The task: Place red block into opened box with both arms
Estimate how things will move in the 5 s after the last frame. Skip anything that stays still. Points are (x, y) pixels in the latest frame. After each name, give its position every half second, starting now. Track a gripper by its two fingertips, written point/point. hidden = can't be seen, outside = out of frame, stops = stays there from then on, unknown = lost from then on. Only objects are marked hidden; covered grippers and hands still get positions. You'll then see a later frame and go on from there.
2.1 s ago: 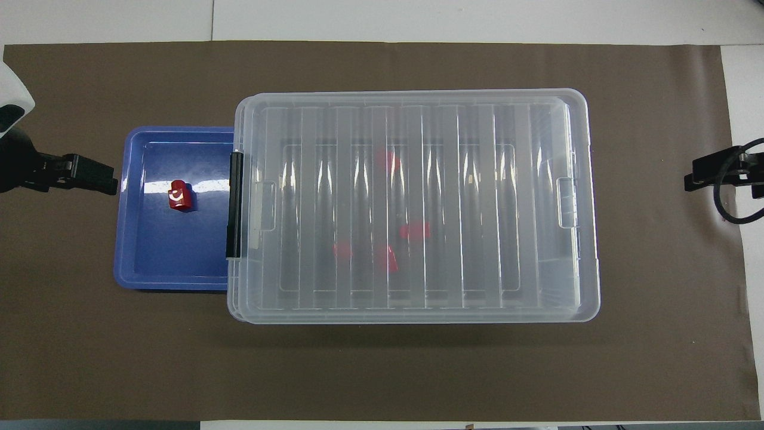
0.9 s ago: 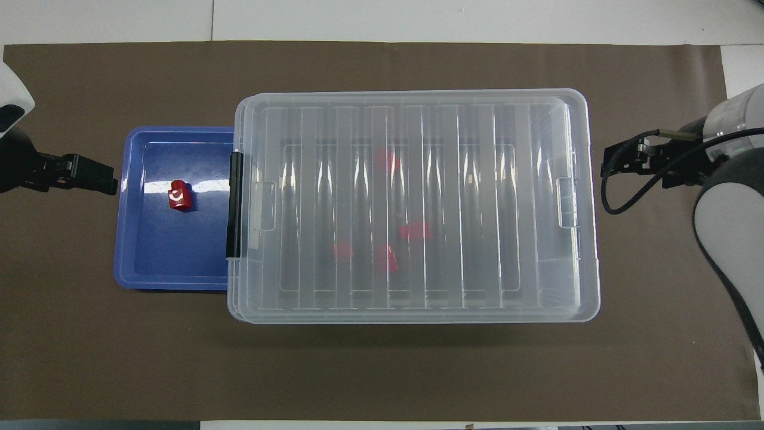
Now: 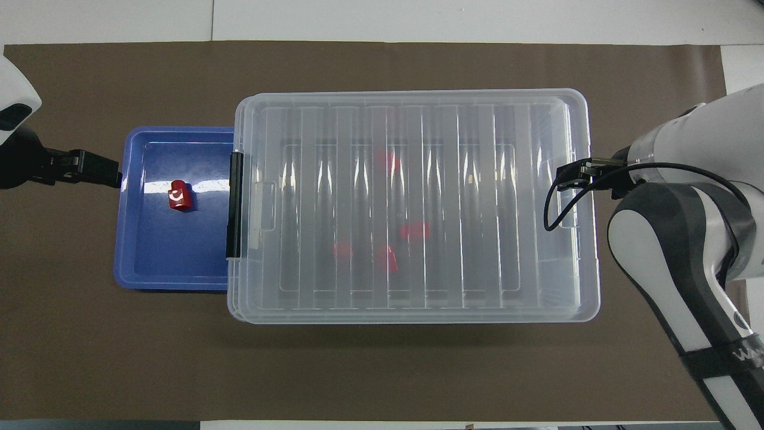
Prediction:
red block: (179, 196) (179, 196) (179, 196) (179, 196) (179, 194) (168, 179) (176, 168) (249, 175) hidden hidden (320, 190)
clear ribbed plastic lid: (415, 205) (416, 205) (436, 205) (466, 206) (495, 207) (531, 208) (551, 209) (562, 209) stops
robot's left gripper: (111, 177)/(48, 175) (149, 177)/(95, 176) (186, 185)/(140, 187) (201, 197)/(160, 200) (195, 202)/(172, 205) (180, 189)/(165, 191) (156, 176)/(138, 177) (257, 188)/(239, 190) (323, 195)/(307, 196) (328, 197)/(312, 198) (334, 182)/(291, 187)
robot's right gripper: (612, 191)/(562, 183) (623, 193)/(574, 188) (645, 191)/(596, 190) (677, 187)/(629, 189) (706, 186)/(657, 191) (742, 189)/(693, 196) outside/(717, 201) outside/(726, 201) outside/(720, 184) (735, 181)/(674, 184) (740, 183)/(679, 185)

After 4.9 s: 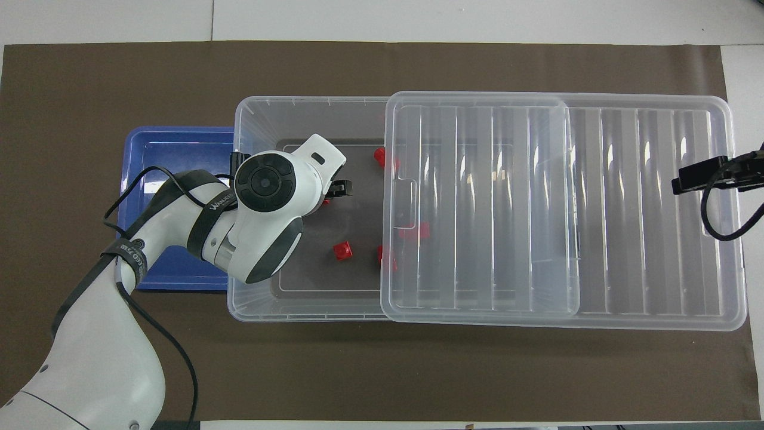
clear ribbed plastic lid: (562, 209) (562, 209) (562, 209) (562, 209) (559, 209) (515, 207) (482, 206) (444, 205) (429, 205) (418, 205) (415, 205)
robot's left gripper: (334, 186)/(295, 191) (321, 173)/(272, 180) (249, 158)/(196, 170) (171, 159)/(114, 164) (130, 159)/(69, 164) (122, 171)/(60, 174) (122, 173)/(60, 175) (122, 176)/(60, 177) (91, 177)/(28, 178) (88, 182)/(26, 183) (94, 185)/(32, 185)
robot's right gripper: (740, 183)/(679, 185) (737, 184)/(679, 187) (753, 189)/(744, 190) (749, 191)/(749, 191) (741, 192)/(740, 192) (687, 186)/(686, 186) (656, 183)/(655, 183) (618, 182)/(617, 182) (605, 182)/(605, 182) (594, 183)/(594, 183) (627, 184)/(625, 184)

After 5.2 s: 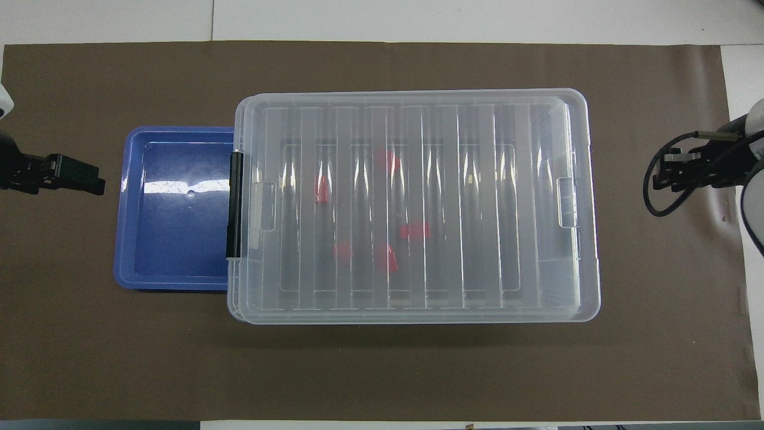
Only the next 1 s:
robot's right gripper: (672, 183)/(658, 181) (746, 183)/(685, 176) (741, 177)/(678, 171)

